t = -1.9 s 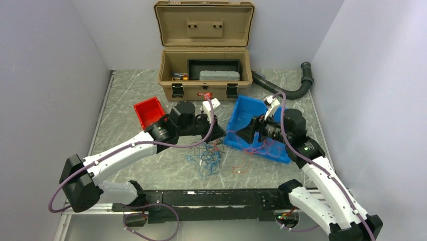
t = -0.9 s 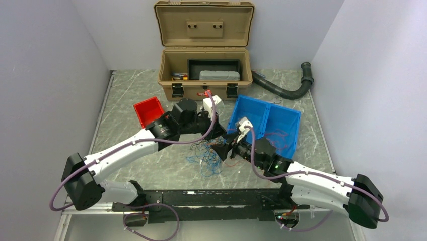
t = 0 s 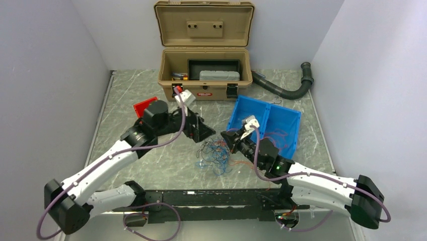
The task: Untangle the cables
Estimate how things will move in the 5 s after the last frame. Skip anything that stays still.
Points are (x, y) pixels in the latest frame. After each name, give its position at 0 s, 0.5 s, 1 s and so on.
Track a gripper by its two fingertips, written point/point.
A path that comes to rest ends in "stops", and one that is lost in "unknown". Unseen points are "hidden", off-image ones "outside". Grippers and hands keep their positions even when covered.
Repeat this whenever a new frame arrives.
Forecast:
blue cable: (216, 158) (223, 154) (221, 150) (216, 146) (211, 142) (190, 138) (180, 138) (183, 138) stops
blue cable: (217, 154) (225, 151) (223, 146) (218, 143) (213, 139) (190, 136) (180, 137) (183, 138) stops
black cable: (212, 150) (218, 149) (218, 148) (215, 144) (212, 140) (190, 137) (181, 138) stops
black cable: (211, 148) (217, 147) (216, 146) (212, 142) (209, 138) (187, 135) (177, 135) (179, 134) stops
orange cable: (240, 163) (251, 168) (254, 169) (252, 168) (250, 166) stops
orange cable: (220, 145) (228, 140) (227, 137) (229, 131) (231, 125) (270, 136) (281, 139) (283, 135) (283, 129) (279, 135) (275, 142)
robot's left gripper: (204, 120)/(215, 131) (181, 128)/(195, 133) (186, 140)/(199, 144) (205, 137)/(215, 146) (203, 138)/(203, 138) (176, 131)/(176, 131) (165, 134)/(165, 134) (170, 134)/(170, 134) (173, 134)/(173, 134) stops
robot's right gripper: (221, 132)/(222, 132) (227, 125)/(227, 125) (225, 121)/(225, 121) (223, 121)/(223, 121) (241, 113)/(241, 113) (288, 105)/(289, 105) (293, 108)/(294, 109) (288, 109)/(288, 109) (288, 92)/(289, 92) (279, 104)/(293, 118) (235, 130)/(253, 130)

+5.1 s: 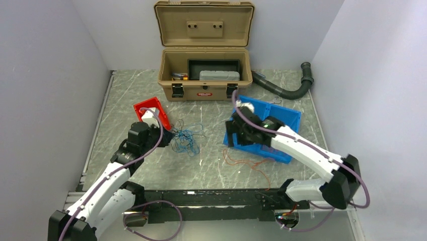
blue cable: (185, 140) (185, 140) (185, 140) (186, 140) (186, 141) (187, 141) (187, 140) (187, 141) (188, 142) (194, 143) (196, 147)
blue cable: (185, 139) (185, 139) (185, 139) (185, 139) (185, 139) (187, 139) (187, 139) (187, 140) (188, 140) (194, 141) (197, 145)
black cable: (184, 136) (184, 136) (184, 136) (185, 136) (185, 136) (186, 137) (186, 137) (187, 137) (187, 138) (192, 139) (193, 144)
black cable: (181, 132) (181, 132) (181, 132) (181, 132) (181, 132) (182, 133) (182, 133) (183, 133) (184, 134) (188, 135) (190, 140)
orange cable: (248, 165) (248, 165) (251, 166) (256, 172) (237, 153) (265, 115) (282, 114) (284, 122) (277, 134) stops
robot's left gripper: (173, 134)/(173, 134) (174, 134)/(174, 134) (174, 134)/(174, 134) (174, 134)/(174, 134) (174, 134)/(174, 134) (175, 134)/(175, 134) (175, 135)/(175, 135) (176, 135)/(176, 135) (176, 135)/(176, 135) (183, 135)/(183, 135) (185, 136)/(185, 136)
robot's right gripper: (230, 143)/(250, 140) (230, 161)/(248, 154) (232, 165)/(248, 159) (242, 167)/(243, 167) (238, 141)/(239, 141) (267, 100)/(267, 100) (294, 88)/(294, 89) (287, 110)/(287, 110) (276, 111)/(291, 125) (254, 105)/(271, 112) (213, 120)/(229, 117)

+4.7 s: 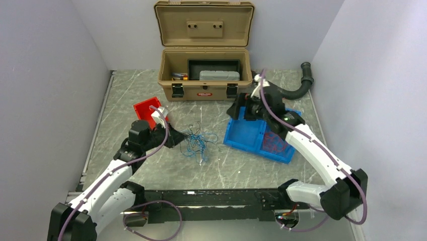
blue cable: (197, 144) (195, 149) (193, 154) (190, 160) (191, 163) (192, 163) (194, 160) (180, 150) (164, 144) (165, 156) (165, 156)
blue cable: (198, 142) (195, 147) (193, 152) (191, 158) (191, 160) (193, 160) (196, 158) (213, 140) (230, 124) (225, 130) (214, 136)
black cable: (194, 140) (192, 146) (189, 150) (184, 153) (183, 152) (184, 149) (185, 148) (168, 141) (152, 136) (164, 146) (165, 148)
black cable: (191, 136) (189, 142) (186, 146) (183, 149) (182, 148) (183, 146) (183, 145) (164, 137) (147, 130) (159, 139) (164, 144)
robot's left gripper: (187, 136)/(187, 136) (183, 138)/(183, 138) (172, 140)/(186, 140) (171, 144)/(184, 143) (173, 155)/(185, 154) (179, 155)/(181, 155) (180, 152)/(180, 152) (159, 133)/(159, 133) (125, 126)/(125, 126) (153, 127)/(153, 127) (163, 131)/(177, 134)
robot's right gripper: (228, 111)/(245, 111) (209, 127)/(224, 123) (199, 139)/(213, 135) (192, 151)/(202, 146) (191, 158)/(200, 155) (190, 158)/(203, 154) (202, 158)/(203, 158) (231, 130)/(232, 130) (277, 107)/(277, 107) (243, 108)/(243, 108) (239, 128)/(239, 128)

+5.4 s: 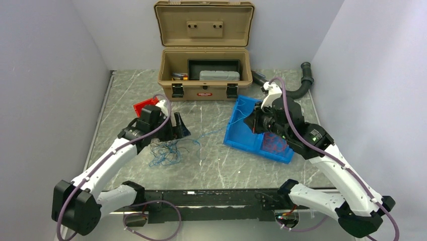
blue cable: (165, 156) (165, 156) (165, 156) (162, 153) (164, 152) (173, 149) (181, 149) (193, 149) (195, 157) (197, 165) (198, 167)
blue cable: (220, 131) (220, 134) (220, 134) (294, 105) (272, 104) (257, 117) (252, 124) (248, 127) stops
black cable: (166, 148) (166, 148) (166, 148) (162, 145) (163, 143) (168, 141) (176, 141) (188, 144) (191, 149) (193, 155) (194, 156)
black cable: (165, 145) (165, 145) (165, 145) (161, 141) (163, 139) (170, 136) (179, 136) (189, 138) (191, 143) (192, 148) (192, 150)
robot's left gripper: (175, 136)/(189, 133) (181, 140)/(191, 130) (187, 140)/(188, 140) (162, 138)/(162, 138) (168, 136)/(168, 136) (176, 133)/(176, 133) (183, 133)/(183, 133) (195, 136)/(195, 136) (180, 131)/(194, 136) (172, 139)/(187, 139) (173, 141)/(188, 141)
robot's right gripper: (245, 120)/(245, 119) (247, 122)/(247, 122) (247, 121)/(248, 121) (297, 110)/(297, 110) (262, 107)/(263, 107) (254, 115)/(255, 115) (240, 120)/(258, 120) (212, 140)/(223, 131) (211, 142)/(222, 133) (201, 155)/(211, 149) (196, 160)/(203, 157)

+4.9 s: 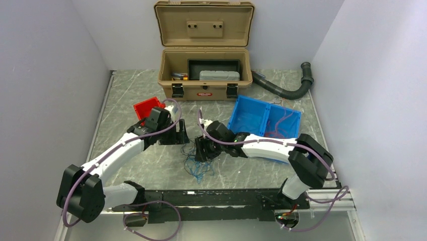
blue cable: (197, 167) (200, 163) (209, 164) (211, 164) (211, 164) (222, 150) (233, 135) (226, 143) (216, 156) (217, 162) (218, 162)
black cable: (194, 156) (194, 156) (198, 157) (199, 158) (199, 158) (205, 154) (211, 149) (212, 154) (211, 161) stops
black cable: (192, 150) (194, 150) (198, 152) (199, 153) (201, 152) (194, 137) (187, 121) (161, 121) (159, 120) (163, 118) (162, 118)
robot's left gripper: (174, 142)/(188, 141) (174, 138)/(188, 138) (182, 137)/(195, 138) (190, 142)/(201, 144) (199, 148)/(199, 148) (184, 125)/(184, 125) (164, 115)/(164, 115) (135, 107)/(135, 107) (146, 108)/(146, 108) (155, 109)/(155, 109) (155, 111)/(155, 111)
robot's right gripper: (195, 160)/(203, 156) (202, 153)/(203, 153) (213, 155)/(213, 155) (216, 155)/(216, 155) (217, 154)/(217, 154) (243, 143)/(244, 143) (261, 131)/(262, 131) (258, 131)/(259, 131) (220, 148)/(229, 140) (196, 154)/(203, 141) (186, 154)/(188, 149)

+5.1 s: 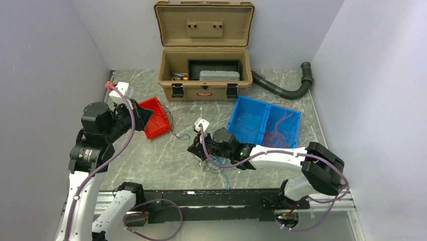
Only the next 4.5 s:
blue cable: (218, 162) (229, 163) (230, 167) stops
black cable: (162, 118) (140, 116) (151, 120) (154, 117) (143, 109) (135, 109) (135, 109) (133, 109) (134, 110) (138, 113)
robot's left gripper: (153, 110)/(153, 110) (124, 110)/(124, 110) (132, 110)/(132, 110) (139, 101)/(139, 101) (136, 102)/(136, 102) (127, 107)/(127, 107) (126, 106)/(126, 106) (123, 105)/(123, 105) (125, 107)/(125, 107) (128, 107)/(128, 107)
robot's right gripper: (188, 149)/(188, 149) (225, 139)/(225, 139) (230, 143)/(230, 143) (221, 151)/(221, 151) stops

